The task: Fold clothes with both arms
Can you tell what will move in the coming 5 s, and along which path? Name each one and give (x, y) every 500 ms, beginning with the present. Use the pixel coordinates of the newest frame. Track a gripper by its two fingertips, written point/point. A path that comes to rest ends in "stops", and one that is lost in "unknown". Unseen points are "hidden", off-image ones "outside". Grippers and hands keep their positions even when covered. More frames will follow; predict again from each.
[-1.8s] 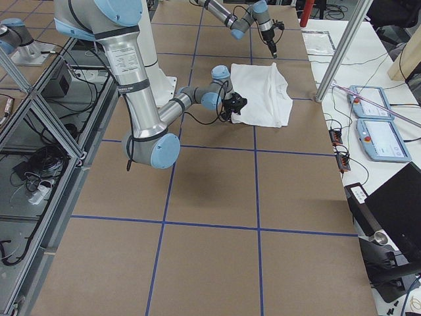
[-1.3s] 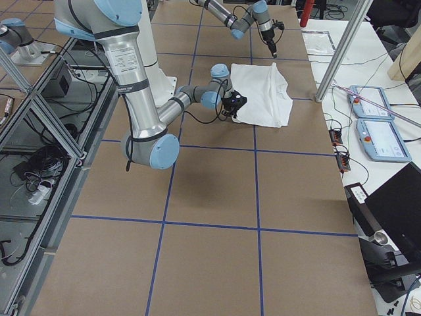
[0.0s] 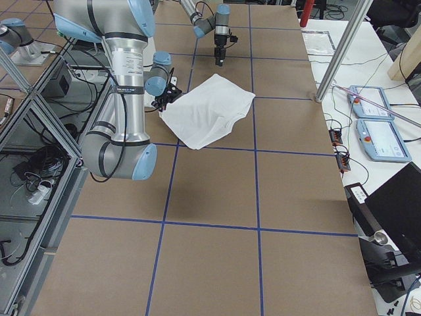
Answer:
white garment: (207, 111) (206, 111) (206, 110) (207, 109) (216, 106) (227, 103) (237, 100) stops
robot's left gripper: (220, 65)/(222, 66) (210, 73)/(213, 74) (212, 77)/(215, 78) (218, 77)/(218, 77) (233, 74)/(234, 74) (264, 76)/(264, 76) (277, 78)/(278, 78) (277, 74)/(279, 75) stops
robot's right gripper: (162, 111)/(162, 111) (160, 111)/(160, 111) (161, 110)/(160, 110) (161, 109)/(161, 110) (166, 104)/(159, 109) (180, 96)/(168, 105) (195, 92)/(183, 102) (204, 97)/(193, 107) (208, 101)/(197, 110) (206, 107)/(196, 115) (204, 108)/(194, 116)

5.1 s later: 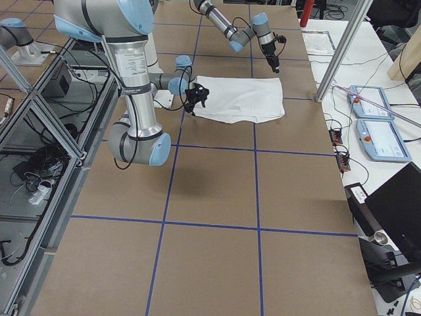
robot's left gripper: (275, 73)/(278, 74) (275, 72)/(278, 73) (275, 72)/(278, 73) (275, 71)/(277, 72) (275, 71)/(278, 72) (274, 71)/(277, 72) (252, 70)/(255, 70) (229, 67)/(232, 67) (209, 75)/(212, 76) (202, 78)/(204, 79) (200, 79)/(201, 79)
robot's right gripper: (204, 108)/(194, 116) (202, 109)/(194, 116) (202, 110)/(194, 116) (201, 111)/(194, 116) (200, 112)/(196, 116) (198, 112)/(197, 113) (197, 110)/(196, 110) stops

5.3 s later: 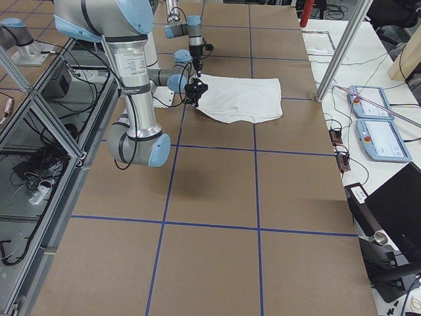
white garment: (239, 99) (229, 95) (221, 93) (214, 92) (215, 92) (222, 92) (227, 93) (231, 94) stops
robot's left gripper: (200, 78)/(200, 78) (189, 69)/(189, 69) (180, 61)/(180, 61) (178, 57)/(178, 57) (187, 56)/(188, 56) (216, 66)/(216, 66) (236, 66)/(236, 66) (245, 67)/(247, 68) (256, 57)/(258, 58) (261, 38)/(260, 41) (264, 13)/(261, 16)
robot's right gripper: (197, 107)/(197, 107) (195, 105)/(194, 105) (184, 95)/(183, 96) (173, 87)/(173, 87) (190, 84)/(189, 85) (221, 88)/(220, 89) (240, 92)/(239, 92) (250, 96)/(246, 99) (263, 107)/(255, 118) (270, 128)/(265, 142) (273, 160)/(273, 178)

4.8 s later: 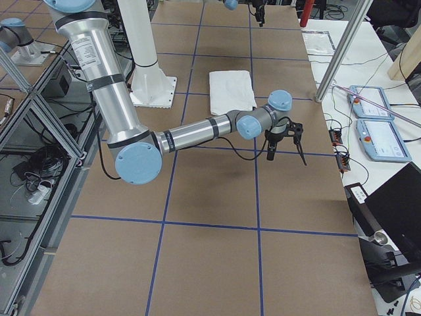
robot's left gripper: (264, 23)/(262, 26) (261, 2)/(259, 6) outside/(253, 1) outside/(252, 0) outside outside/(250, 1) outside/(247, 3) outside/(242, 2) stops
robot's right gripper: (273, 145)/(270, 162) (269, 178)/(271, 198) (251, 191)/(254, 213) (248, 189)/(251, 211) (250, 178)/(256, 199) (253, 178)/(259, 198) (252, 187)/(256, 209) (247, 193)/(249, 215) (247, 194)/(249, 216) stops

